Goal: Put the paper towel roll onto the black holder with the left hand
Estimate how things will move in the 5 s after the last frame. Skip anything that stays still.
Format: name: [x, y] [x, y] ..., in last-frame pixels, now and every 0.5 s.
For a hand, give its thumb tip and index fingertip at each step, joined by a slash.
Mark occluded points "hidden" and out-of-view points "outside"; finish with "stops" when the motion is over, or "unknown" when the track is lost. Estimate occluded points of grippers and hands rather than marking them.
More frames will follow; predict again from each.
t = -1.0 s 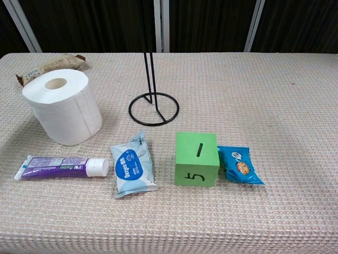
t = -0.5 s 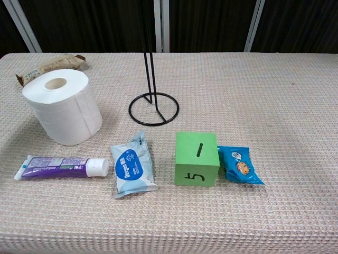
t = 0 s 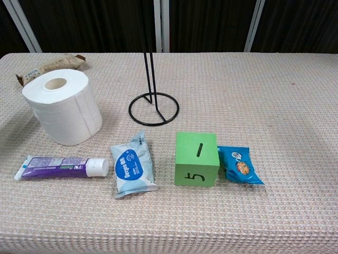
white paper towel roll: [63, 107] [63, 107] [64, 106] [65, 107] [64, 106] [48, 70] [34, 33] hidden hidden [126, 1] [134, 4]
left robot hand: outside [34, 116]/[32, 77] [50, 110]/[46, 66] [64, 109]/[60, 65] [68, 118]/[62, 62] [49, 84]/[40, 31] [26, 43]/[18, 0] outside outside outside outside

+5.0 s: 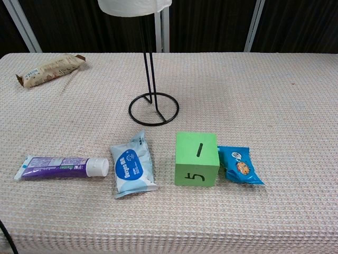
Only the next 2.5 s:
white paper towel roll: [134, 4] [134, 12] [136, 20] [140, 32] [153, 83] [153, 87]
left robot hand: outside [133, 3]/[133, 0] [136, 16]/[135, 0] [135, 18]/[134, 0] [122, 14]/[120, 0] [74, 6]/[71, 0]

